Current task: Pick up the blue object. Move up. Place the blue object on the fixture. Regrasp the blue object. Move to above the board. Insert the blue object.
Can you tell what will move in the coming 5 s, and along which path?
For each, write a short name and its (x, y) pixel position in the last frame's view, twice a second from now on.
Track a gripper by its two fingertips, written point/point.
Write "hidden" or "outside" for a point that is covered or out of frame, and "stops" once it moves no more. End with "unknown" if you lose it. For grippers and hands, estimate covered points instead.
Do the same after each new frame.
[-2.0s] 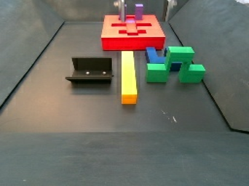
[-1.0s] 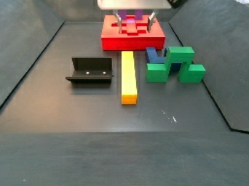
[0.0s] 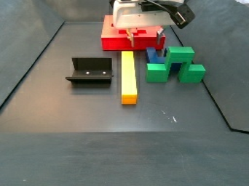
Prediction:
blue U-shaped block: (163, 60) (163, 60) (163, 60) (163, 60) (163, 59) (163, 58) (162, 58) (161, 56) (158, 50) (152, 40) (137, 31)
gripper: (133, 45)/(156, 43) (136, 48)/(159, 46) (137, 51)/(159, 49) (137, 53)/(159, 52) (137, 53)/(159, 51) (144, 52)/(154, 51) (143, 51)/(153, 50) (142, 51)/(152, 50) (142, 40)/(153, 39) (136, 33)/(147, 33) (119, 21)/(131, 22)

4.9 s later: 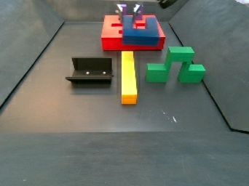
blue U-shaped block: (140, 32) (125, 30) (116, 36) (108, 43) (100, 49) (94, 56) (90, 60) stops
gripper: (121, 22)/(133, 22) (108, 16)/(120, 18) (99, 21)/(111, 22) (88, 24)/(101, 24) (79, 30)/(93, 31) (74, 41)/(87, 42) (71, 47)/(83, 47) (54, 42)/(83, 43) (54, 40)/(83, 41) (55, 39)/(84, 39) (56, 36)/(86, 37)

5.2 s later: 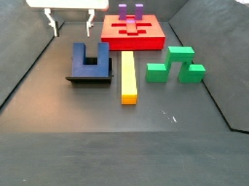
blue U-shaped block: (91, 61) (91, 61) (91, 61) (90, 60) (90, 59) (89, 58) (87, 57) (84, 53) (73, 1) hidden hidden
gripper: (57, 35)/(86, 36) (57, 35)/(87, 36) (59, 43)/(89, 43) (62, 49)/(91, 49) (71, 51)/(84, 51) (69, 49)/(82, 49) (69, 47)/(82, 48) (65, 41)/(79, 42) outside outside outside

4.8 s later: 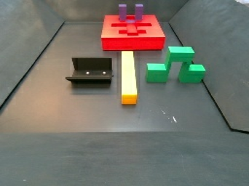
blue U-shaped block: hidden hidden hidden hidden (125, 2) (129, 10) (135, 16) (136, 18) (134, 18) stops
gripper: outside outside outside outside outside outside (119, 6)/(130, 7) (120, 7)/(131, 8) (117, 8)/(128, 9) (115, 8)/(126, 9) (118, 9)/(128, 9)

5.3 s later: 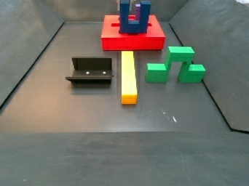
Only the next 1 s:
gripper: (118, 9)/(128, 9) (117, 10)/(128, 10) (118, 16)/(128, 16)

